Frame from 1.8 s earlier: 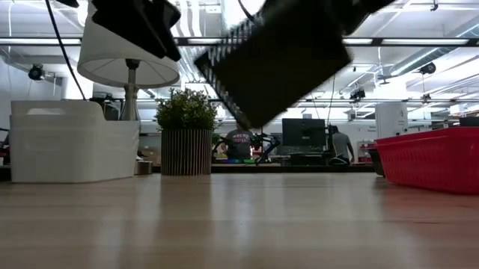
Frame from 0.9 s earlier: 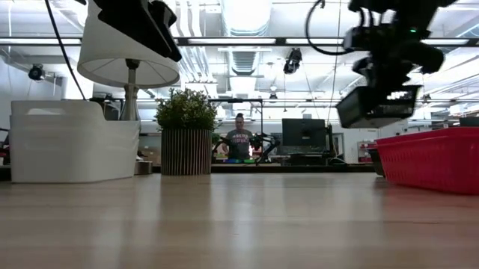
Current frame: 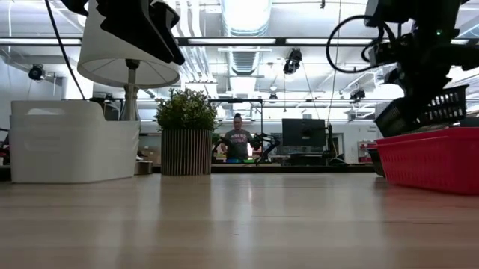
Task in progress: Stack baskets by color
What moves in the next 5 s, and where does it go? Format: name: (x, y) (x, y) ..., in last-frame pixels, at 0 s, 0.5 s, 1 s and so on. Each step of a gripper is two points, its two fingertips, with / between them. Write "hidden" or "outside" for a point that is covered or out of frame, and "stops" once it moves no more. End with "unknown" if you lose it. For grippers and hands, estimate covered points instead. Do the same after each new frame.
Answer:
black plastic basket: (422, 117) (417, 128) (418, 132) (419, 137) (419, 142) (415, 158) stops
robot's left gripper: (182, 61)/(174, 59) (182, 61)/(173, 59) (181, 62)/(173, 61) (181, 63)/(172, 62) (181, 64)/(173, 62) (183, 62)/(174, 60) (184, 60)/(176, 58) (200, 22)/(192, 14) outside outside outside
robot's right gripper: (400, 126)/(400, 126) (402, 139)/(402, 139) (400, 140)/(399, 139) (408, 128)/(403, 128) (405, 124)/(405, 124) (396, 120)/(396, 120) (399, 75)/(399, 75) outside outside outside outside

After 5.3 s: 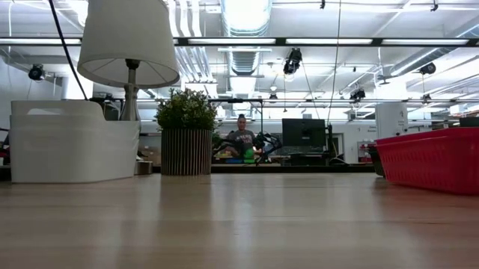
red plastic basket: hidden (466, 82) (445, 88) (433, 95) (435, 112) (437, 121) (436, 119) (433, 129) (427, 152) stops
red plastic basket: (436, 160) (436, 160) (436, 160) (436, 160) (436, 160) (436, 160) (435, 161) (432, 161) (427, 161) stops
robot's left gripper: outside outside outside outside outside outside outside outside outside outside (96, 29)/(96, 29)
robot's right gripper: outside outside outside (461, 86)/(461, 86) (472, 102)/(463, 102) outside/(465, 82) (453, 94)/(452, 95) (439, 91)/(436, 91) (426, 61)/(407, 69) (322, 38)/(320, 38) (345, 63)/(345, 63)

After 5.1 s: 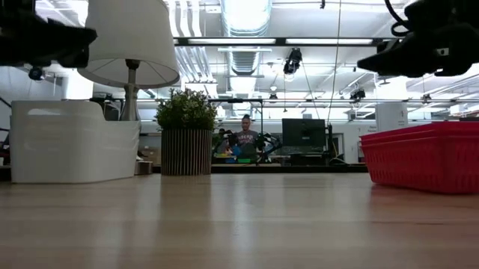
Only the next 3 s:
robot's left gripper: (93, 39)/(93, 39) (90, 34)/(90, 34) (91, 41)/(91, 41) (92, 47)/(92, 47) (93, 53)/(93, 53) stops
robot's right gripper: (349, 72)/(349, 72) (367, 73)/(367, 73) (365, 82)/(365, 82) stops

